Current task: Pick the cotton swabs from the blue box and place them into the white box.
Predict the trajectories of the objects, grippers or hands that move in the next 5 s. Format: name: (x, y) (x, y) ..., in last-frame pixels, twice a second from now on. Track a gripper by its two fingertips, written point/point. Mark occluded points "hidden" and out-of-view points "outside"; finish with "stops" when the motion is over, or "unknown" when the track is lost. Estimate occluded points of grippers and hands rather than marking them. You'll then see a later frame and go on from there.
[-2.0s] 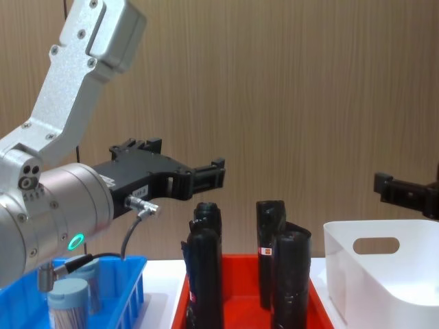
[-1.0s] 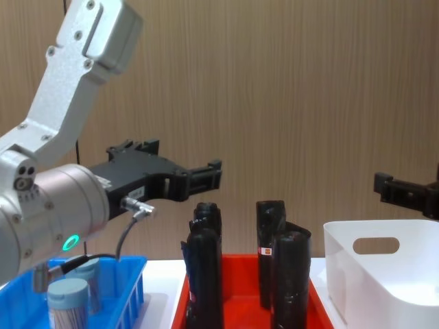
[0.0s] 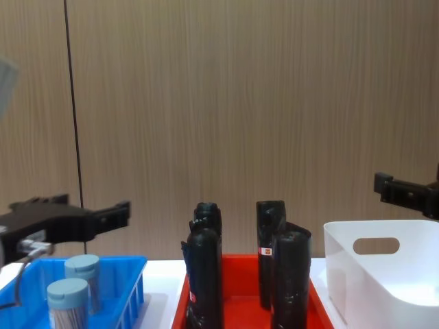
toothpick jar with blue lid: (69, 312) (69, 312) (69, 312) (69, 312) (69, 312) (69, 312) (70, 312) (74, 311) (74, 304) (77, 278) (89, 242)
left gripper: (125, 214)/(63, 204) (80, 243)/(15, 241) (73, 266)/(27, 263) (84, 280)/(47, 273) (88, 284)/(54, 276) (93, 288)/(61, 280) (97, 292)/(68, 284) (99, 296)/(75, 288) (99, 291)/(78, 283) (103, 266)/(80, 259) (113, 231)/(88, 228)

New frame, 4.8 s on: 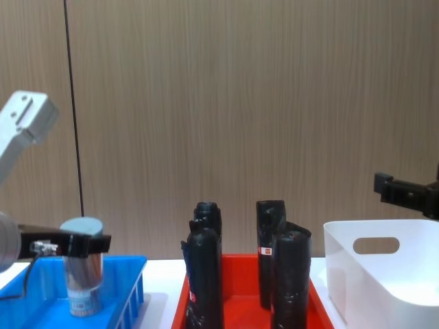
toothpick jar with blue lid: (83, 254) (97, 225) (117, 202) (151, 194) (185, 198) (205, 204) (208, 207) stops
left gripper: (108, 243)/(84, 239) (121, 213)/(96, 211) (140, 188)/(116, 187) (170, 176)/(149, 178) (203, 178)/(185, 179) (220, 184)/(205, 184) (222, 186)/(208, 185) stops
right gripper: (378, 184)/(438, 173) (378, 184)/(438, 173) (378, 184)/(438, 173) (378, 184)/(438, 173) (378, 184)/(438, 173) (378, 184)/(438, 173) (376, 183)/(438, 172) (360, 182)/(417, 170) (333, 190)/(382, 174) (304, 199)/(344, 179) (273, 215)/(307, 194)

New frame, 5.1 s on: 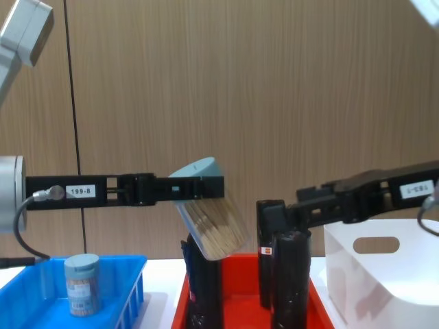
toothpick jar with blue lid: (209, 208) (209, 208) (209, 208) (209, 208) (207, 208) (204, 207) (210, 204) (237, 197) (290, 183) (351, 167) (395, 185)
right gripper: (267, 219)/(300, 198) (237, 230)/(258, 211) (217, 235)/(246, 215) (202, 239)/(231, 220) (195, 239)/(213, 226) (193, 237)/(205, 228) (199, 233)/(212, 225) (227, 225)/(239, 217) (280, 208)/(291, 202) (339, 191)/(351, 186) (383, 207)/(396, 202)

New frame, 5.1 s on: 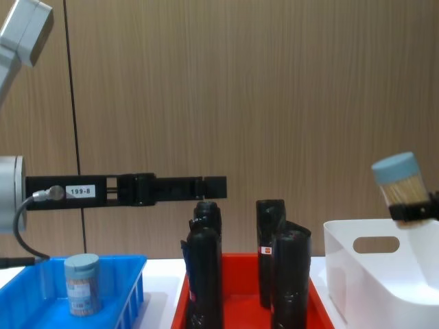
toothpick jar with blue lid: (403, 190) (417, 223) (409, 290) (407, 303) stops
left gripper: (225, 187)/(201, 186) (225, 187)/(201, 186) (225, 187)/(201, 186) (225, 187)/(201, 186) (230, 197)/(195, 193) (235, 210)/(193, 198) (235, 208)/(186, 191) (231, 198)/(176, 179) (224, 184)/(165, 160) (220, 173)/(157, 150) (220, 173)/(157, 150)
right gripper: (391, 212)/(405, 206) (407, 245)/(421, 238) (406, 256)/(436, 242) (407, 259)/(438, 244) (396, 256)/(435, 235) (376, 242)/(422, 221) (372, 215)/(426, 198) (375, 194)/(434, 181) (379, 184)/(438, 173) (378, 184)/(438, 173) (374, 186)/(435, 175)

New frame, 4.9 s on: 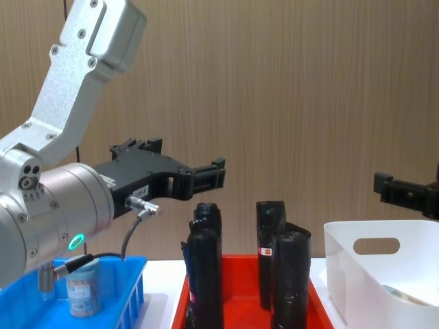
black garbage bag roll: (291, 285) (291, 285) (291, 285) (291, 285) (291, 285) (291, 285) (291, 285) (293, 273) (309, 229) (326, 184) (355, 144)
right gripper: (378, 184)/(438, 173) (360, 195)/(421, 182) (331, 212)/(386, 198) (303, 230)/(352, 215) (282, 244)/(324, 228) (272, 253)/(309, 236) (266, 258)/(294, 243) (273, 243)/(290, 234) (292, 193)/(309, 186) (312, 144)/(328, 138) (342, 103)/(359, 98)

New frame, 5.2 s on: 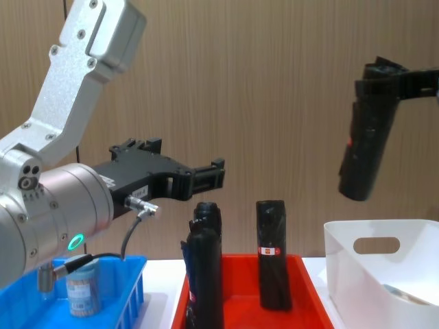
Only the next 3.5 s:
toothpick jar with blue lid: (407, 303) (407, 303) (407, 303) (412, 299) (416, 294) stops
black garbage bag roll: (370, 129) (397, 158) (412, 195) (404, 272) (405, 309) hidden hidden hidden
right gripper: (357, 89)/(374, 84) (381, 123)/(398, 117) (394, 160)/(411, 154) (395, 175)/(437, 165) (396, 180)/(438, 171) (394, 183)/(438, 172) (387, 186)/(438, 174) (379, 187)/(438, 175)

